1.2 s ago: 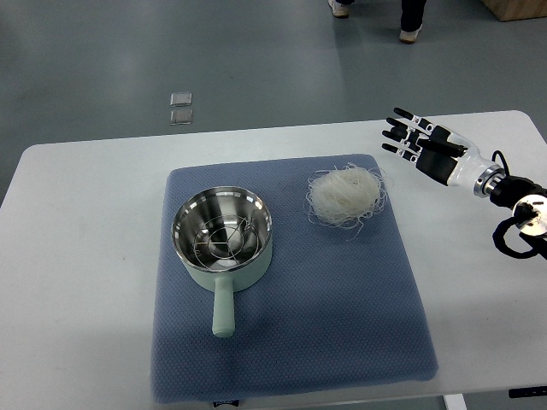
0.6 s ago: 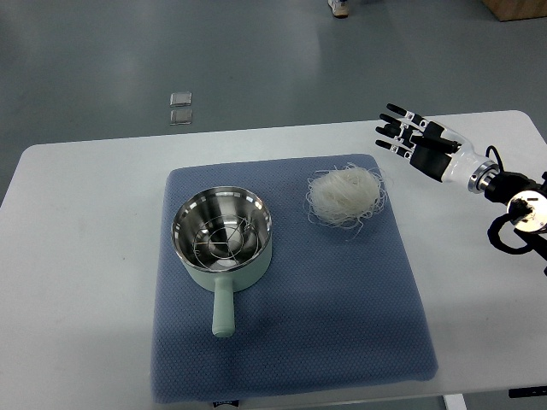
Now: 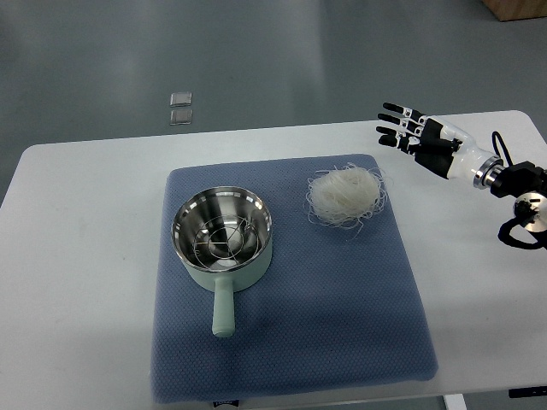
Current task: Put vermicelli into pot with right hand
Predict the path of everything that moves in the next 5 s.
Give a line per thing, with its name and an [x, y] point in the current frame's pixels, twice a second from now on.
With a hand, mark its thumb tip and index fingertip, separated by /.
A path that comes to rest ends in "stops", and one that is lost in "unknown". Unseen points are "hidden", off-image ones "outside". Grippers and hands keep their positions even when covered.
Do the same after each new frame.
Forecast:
white vermicelli bundle: [345, 196] [345, 196] [345, 196] [345, 196] [343, 194] [336, 181] [330, 168] [300, 164] [234, 173] [222, 209] [220, 214]
black and white robot hand: [402, 145]/[383, 105] [386, 152]/[383, 108] [375, 185]/[363, 134] [359, 199]/[341, 146] [348, 209]/[329, 157] [341, 188]/[327, 145] [334, 167]/[325, 132] [305, 156]/[295, 125] [243, 161]/[225, 127] [227, 192]/[210, 159] [226, 198]/[201, 163]

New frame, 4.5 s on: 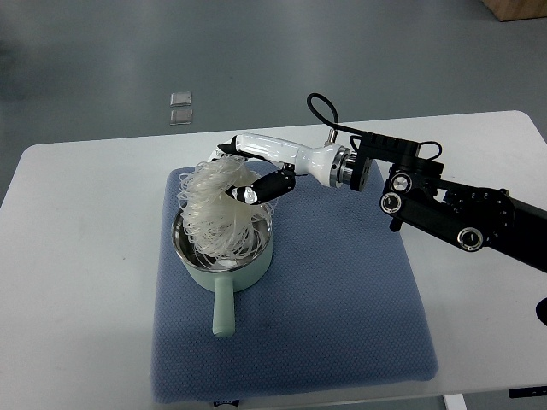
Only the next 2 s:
white vermicelli bundle: [222, 209] [220, 214] [218, 220] [219, 227] [219, 228]
black and white robot hand: [227, 192]/[210, 159] [226, 198]/[201, 163] [230, 197]/[202, 153] [241, 184]/[221, 122] [284, 148]/[282, 102]

